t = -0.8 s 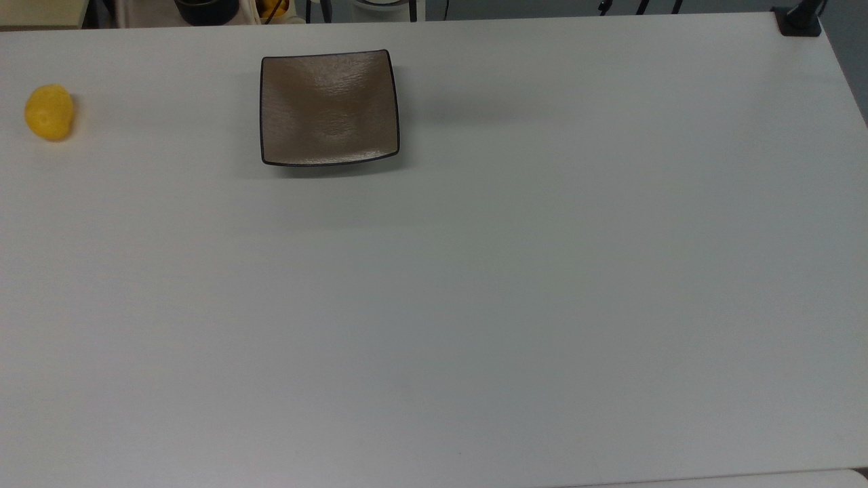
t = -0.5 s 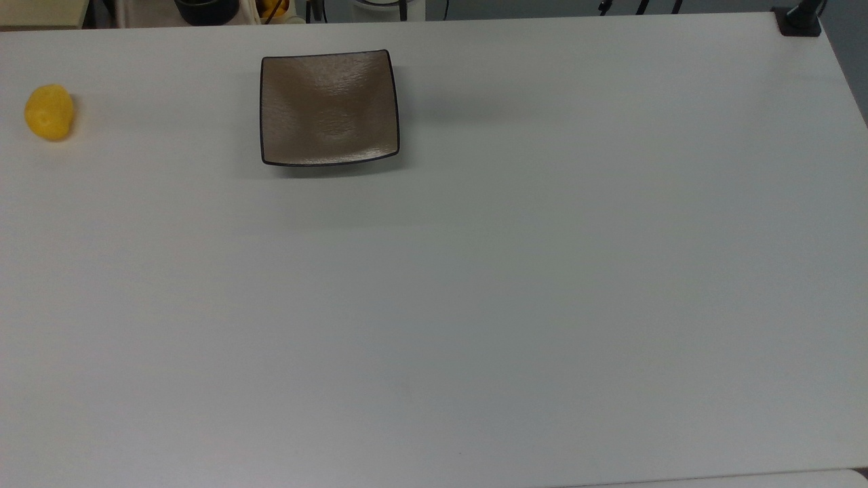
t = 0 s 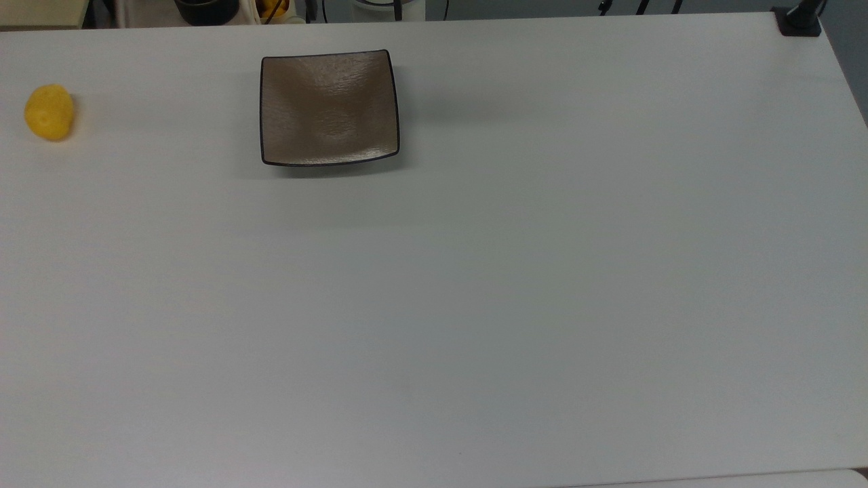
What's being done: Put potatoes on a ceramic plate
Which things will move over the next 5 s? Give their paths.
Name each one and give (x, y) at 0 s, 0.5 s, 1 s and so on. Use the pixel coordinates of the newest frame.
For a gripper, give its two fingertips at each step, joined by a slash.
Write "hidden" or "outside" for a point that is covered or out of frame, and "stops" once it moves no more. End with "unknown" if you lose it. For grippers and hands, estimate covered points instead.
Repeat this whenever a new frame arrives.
gripper: (312, 2)/(391, 2) (314, 2)/(392, 1) (313, 2)/(391, 1) (313, 2)/(391, 1) outside outside outside (9, 41)/(79, 46) (9, 66)/(72, 74) (6, 89)/(67, 99) (26, 114)/(83, 122)

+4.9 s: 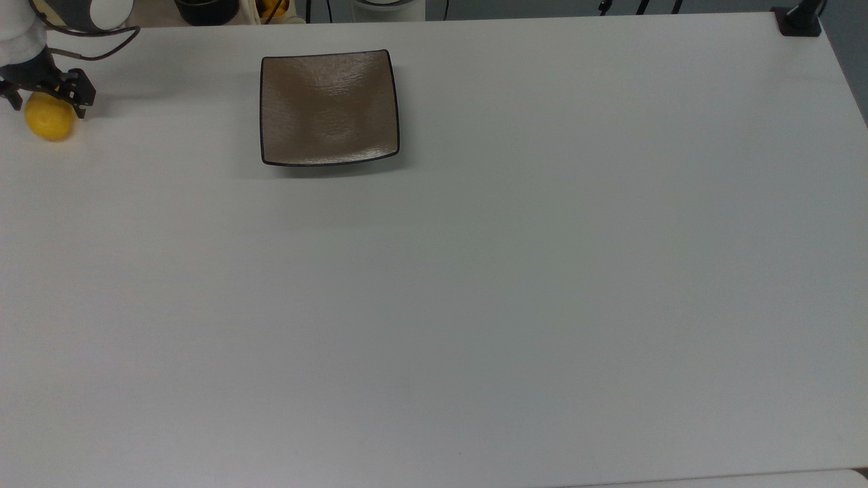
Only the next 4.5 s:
yellow potato: (50, 113) (47, 114) (39, 76) (92, 52) (162, 36) (256, 49) (308, 83) (323, 104) stops
gripper: (23, 112)/(82, 120) (38, 119)/(75, 124) (30, 82)/(70, 86) (64, 34)/(110, 35) (140, 44)/(186, 40) (242, 49)/(285, 43) (292, 92)/(330, 85) (299, 111)/(344, 103) (284, 108)/(342, 99) (255, 35)/(330, 35)

